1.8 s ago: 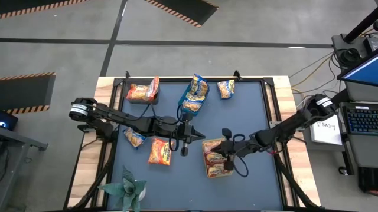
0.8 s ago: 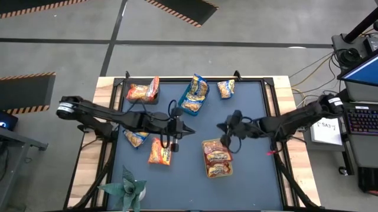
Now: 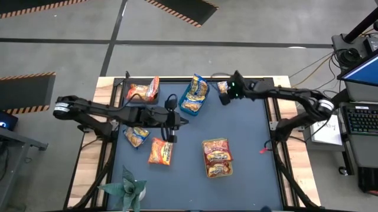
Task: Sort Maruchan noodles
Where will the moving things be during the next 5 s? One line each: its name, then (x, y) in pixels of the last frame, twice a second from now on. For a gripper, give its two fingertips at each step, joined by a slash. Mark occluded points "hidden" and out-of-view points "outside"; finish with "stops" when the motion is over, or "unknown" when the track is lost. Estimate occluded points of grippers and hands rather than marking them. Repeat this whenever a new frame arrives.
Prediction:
blue Maruchan noodle packet: (226, 89) (226, 89) (226, 89) (226, 89) (225, 89) (225, 89) (216, 85) (209, 82) (203, 84) (197, 86) (196, 88)
robot's left gripper: (189, 122)/(189, 122) (191, 109)/(191, 109) (189, 116)/(189, 116) (190, 115)/(190, 115) (190, 115)/(190, 115) (190, 112)/(190, 112) (189, 111)/(189, 111) (184, 106)/(184, 106) (175, 106)/(175, 106) stops
robot's right gripper: (227, 92)/(227, 92) (226, 89)/(228, 88) (229, 86)/(236, 84) (227, 89)/(234, 89) (229, 91)/(232, 91) (228, 88)/(228, 88) (225, 84)/(225, 84) (212, 82)/(212, 82) (201, 83)/(201, 83) (199, 85)/(199, 85) (198, 88)/(198, 88)

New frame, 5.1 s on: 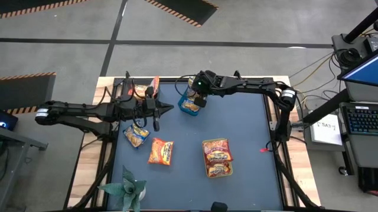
robot's left gripper: (173, 106)/(173, 106) (173, 106)/(173, 106) (173, 106)/(173, 106) (173, 107)/(173, 107) (174, 107)/(174, 107) (174, 107)/(174, 107) (174, 107)/(174, 107) (173, 109)/(173, 109) (165, 118)/(165, 118) (167, 138)/(167, 139) (169, 138)/(168, 145)
robot's right gripper: (198, 89)/(198, 88) (199, 90)/(201, 85) (204, 86)/(205, 83) (206, 96)/(206, 96) (205, 97)/(205, 97) (201, 99)/(201, 99) (201, 100)/(201, 100) (203, 100)/(203, 100) (206, 101)/(206, 101) (212, 101)/(212, 101) (216, 100)/(216, 100)

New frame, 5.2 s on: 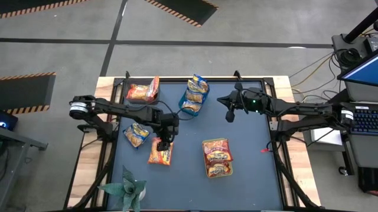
orange Maruchan noodle packet: (161, 151) (161, 151) (160, 152) (160, 152) (164, 149) (174, 140) (187, 127) stops
robot's left gripper: (170, 138)/(170, 146) (172, 143)/(171, 150) (172, 143)/(172, 149) (171, 144)/(171, 149) (175, 143)/(175, 143) (182, 133)/(182, 133) (179, 111)/(179, 111) (175, 116)/(175, 116) (180, 129)/(180, 129) (181, 135)/(181, 135) (177, 137)/(177, 137)
robot's right gripper: (217, 99)/(217, 99) (217, 100)/(217, 100) (217, 100)/(217, 100) (217, 100)/(217, 100) (217, 100)/(217, 100) (217, 100)/(217, 100) (217, 100)/(217, 100) (217, 97)/(217, 97) (207, 111)/(208, 111) (203, 117)/(203, 117) (195, 124)/(200, 120)

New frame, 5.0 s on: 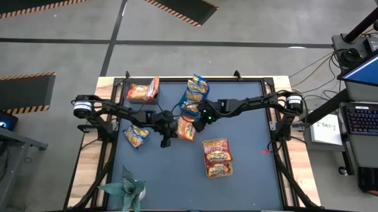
orange Maruchan noodle packet: (185, 128) (184, 128) (184, 128) (183, 129) (182, 133) (181, 135) (180, 135) (179, 136) (180, 134) (181, 130) (176, 122)
robot's left gripper: (177, 137)/(177, 137) (177, 137)/(177, 137) (177, 137)/(177, 137) (176, 135)/(176, 135) (175, 126)/(175, 127) (175, 121)/(175, 129) (173, 119)/(173, 129) (176, 122)/(176, 131) (179, 127)/(179, 134) (179, 129)/(179, 131) (179, 120)/(179, 121)
robot's right gripper: (195, 124)/(200, 120) (189, 127)/(195, 122) (184, 129)/(188, 124) (185, 129)/(187, 126) (185, 130)/(186, 126) (185, 133)/(185, 129) (185, 133)/(185, 129) (184, 134)/(185, 130) (184, 134)/(184, 129) (185, 131)/(185, 124) (195, 120)/(195, 111)

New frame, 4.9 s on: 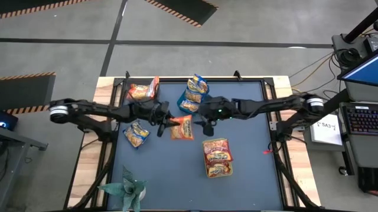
orange Maruchan noodle packet: (181, 127) (157, 102) (138, 82) (141, 84) (142, 86) (139, 88) stops
robot's left gripper: (180, 123)/(180, 124) (153, 86)/(155, 87) (134, 78)/(136, 79) (139, 79)/(141, 80) (139, 81)/(141, 81) (132, 76)/(138, 78) (136, 81)/(139, 83) (136, 85)/(136, 86) (143, 88)/(143, 88) (131, 83)/(131, 83) (133, 91)/(133, 91)
robot's right gripper: (193, 123)/(193, 114) (198, 115)/(200, 106) stops

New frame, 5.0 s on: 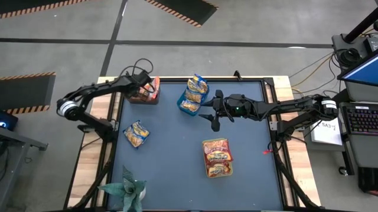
blue Maruchan noodle packet: (136, 134) (136, 134) (136, 134) (136, 134) (136, 134) (136, 135) (136, 135) (137, 135) (137, 136) (140, 135) (150, 130)
robot's left gripper: (133, 91)/(133, 91) (132, 88)/(132, 88) (143, 97)/(143, 97) (137, 115)/(137, 116) (135, 120)/(138, 125) (135, 120)/(138, 125) (134, 123)/(137, 127) (137, 126)/(137, 126) (143, 133)/(143, 133) (141, 135)/(141, 135) (161, 125)/(161, 125)

